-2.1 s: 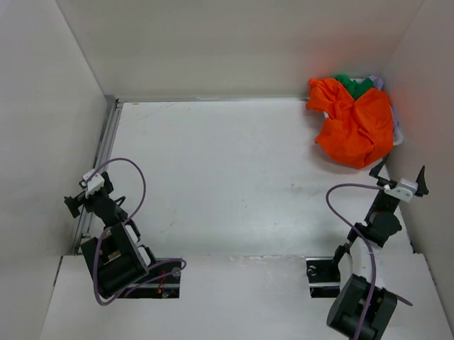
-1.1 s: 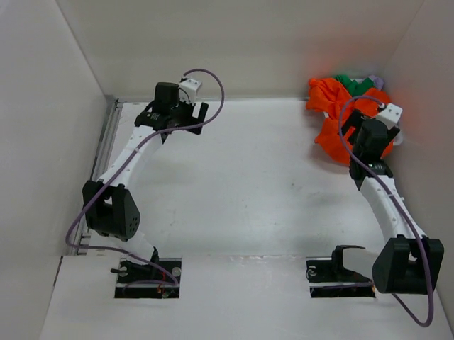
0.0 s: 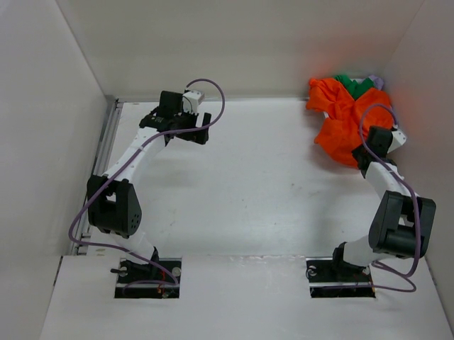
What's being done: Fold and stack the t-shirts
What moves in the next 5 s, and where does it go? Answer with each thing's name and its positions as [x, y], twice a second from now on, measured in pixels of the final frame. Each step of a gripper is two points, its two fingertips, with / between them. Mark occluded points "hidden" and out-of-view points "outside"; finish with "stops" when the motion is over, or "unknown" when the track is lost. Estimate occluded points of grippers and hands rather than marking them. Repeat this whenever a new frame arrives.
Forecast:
orange t-shirt: [353, 125] [343, 108] [299, 98] [246, 133] [239, 184] [238, 188] [238, 188] [237, 188] [235, 188] stops
robot's left gripper: [186, 131]/[209, 138] [185, 131]/[208, 138] [154, 120]/[180, 123] [129, 119]/[156, 120] [164, 157]/[186, 166] [176, 182]/[195, 191] [190, 194]/[192, 195] [189, 193]/[190, 194] [188, 192]/[190, 193] stops
robot's right gripper: [360, 153]/[360, 153] [367, 102]/[367, 102] [293, 17]/[293, 17] [291, 89]/[296, 89] [254, 128]/[267, 128] [231, 156]/[243, 154] [241, 158]/[241, 158] [233, 157]/[243, 156] [235, 160]/[244, 159] [239, 161]/[239, 161] [234, 164]/[241, 162]

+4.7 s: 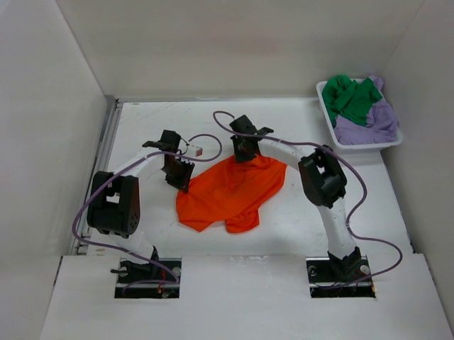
robot's right gripper: [237, 161]/[240, 161] [232, 166]/[239, 163] [231, 164]/[238, 162] [237, 163]/[237, 163] [238, 161]/[239, 161] [238, 161]/[240, 160] [239, 160]/[242, 160] [240, 159]/[243, 158] [244, 153]/[247, 153] [240, 155]/[244, 155] [238, 157]/[242, 157]

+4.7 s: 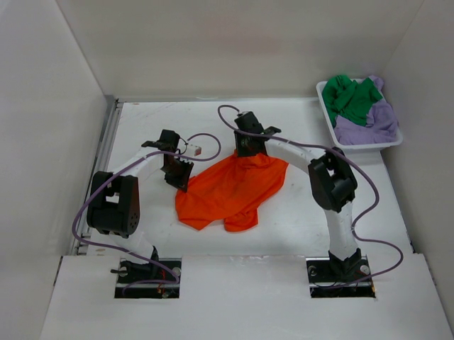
orange t-shirt: [235, 187] [234, 188] [234, 188] [234, 187] [234, 185] [231, 108] [214, 122] [207, 134] [205, 135] [205, 135] [204, 144]
robot's left gripper: [184, 190]/[187, 191] [184, 190]/[186, 191] [184, 190]/[186, 191] [184, 190]/[186, 191] [183, 189]/[185, 190] [168, 96]/[169, 97] [161, 147]/[167, 151] [134, 163]/[147, 170] [136, 127]/[149, 130] [160, 137]/[169, 139] [155, 156]/[158, 157]
robot's right gripper: [238, 155]/[243, 154] [239, 157]/[242, 157] [236, 155]/[238, 155] [237, 157]/[239, 156] [244, 156]/[244, 156] [300, 50]/[300, 50] [281, 135]/[281, 135] [276, 170]/[281, 171] [273, 157]/[279, 159] [269, 160]/[276, 162] [272, 171]/[272, 171]

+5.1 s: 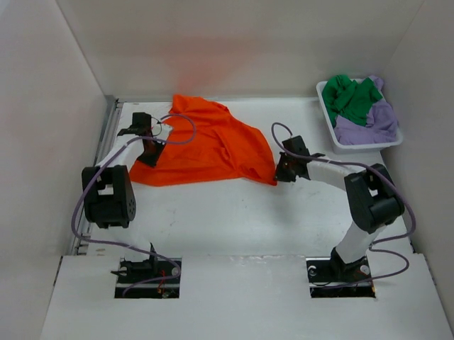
orange t-shirt: [204, 146] [202, 150] [202, 150] [202, 150] [201, 150] [201, 150] [200, 147] [193, 131] [217, 74] [223, 153] [223, 155]
robot's left gripper: [150, 164]/[154, 166] [148, 139]/[157, 142] [149, 152]/[158, 154] [153, 161]/[156, 161] [154, 167]/[156, 167] [148, 156]/[158, 158] [155, 162]/[159, 163] [151, 129]/[153, 129] [133, 56]/[135, 57] [154, 177]/[162, 180] [141, 170]/[152, 173]
robot's right gripper: [274, 178]/[274, 178] [275, 186]/[276, 187] [275, 186]/[277, 187] [272, 185]/[280, 187] [273, 186]/[273, 186] [273, 186]/[273, 186] [273, 186]/[273, 186] [271, 157]/[271, 157] [316, 74]/[316, 74] [278, 198]/[278, 198] [273, 196]/[273, 196]

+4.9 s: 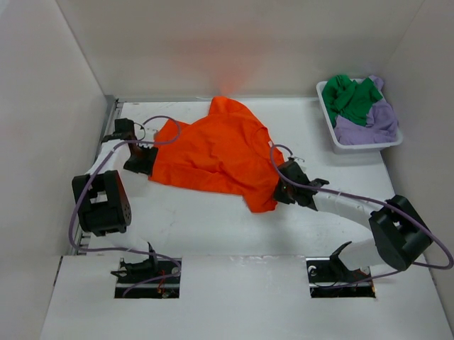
orange t-shirt: [223, 155] [223, 155] [223, 155] [221, 130] [246, 133] [258, 151] [260, 151] [260, 150] [254, 138] [229, 92] [228, 135]
robot's left gripper: [140, 172]/[152, 175] [150, 171]/[157, 172] [153, 173]/[155, 173] [143, 103]/[145, 103] [148, 153]/[151, 153] [146, 175]/[154, 176] [181, 140]/[190, 142] [188, 140]/[192, 140] [187, 125]/[188, 125] [137, 50]/[140, 50] [148, 175]/[150, 175]
robot's right gripper: [273, 196]/[273, 196] [274, 196]/[274, 196] [275, 196]/[275, 196] [294, 121]/[294, 121] [293, 173]/[293, 173] [290, 207]/[290, 207] [293, 205]/[293, 205] [293, 204]/[293, 204] [301, 169]/[301, 169] [331, 62]/[331, 62] [291, 196]/[291, 196]

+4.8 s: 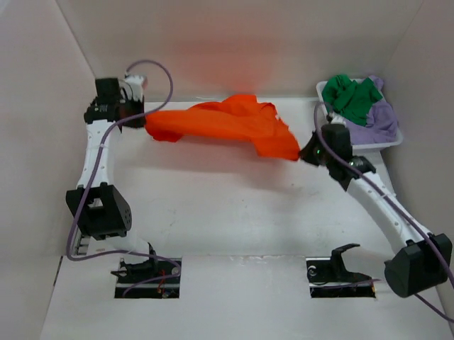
orange t-shirt: [229, 125] [225, 154] [223, 172] [223, 172] [223, 173] [225, 180] [226, 188] stops
robot's left gripper: [144, 121]/[146, 121] [141, 193]/[144, 194] [115, 165]/[127, 169] [147, 145]/[159, 147] [157, 153]/[159, 154] [161, 179]/[168, 185] [145, 148]/[150, 149] [157, 168]/[164, 172] [164, 173]/[171, 180] [161, 163]/[168, 169] [159, 161]/[165, 165]
robot's right gripper: [300, 151]/[300, 151] [283, 218]/[283, 218] [293, 205]/[298, 207] [286, 172]/[296, 176] [287, 179]/[287, 179] [293, 186]/[294, 186] [288, 162]/[290, 162] [283, 169]/[285, 170] [283, 171]/[284, 171] [284, 178]/[285, 178] [284, 178]/[285, 179]

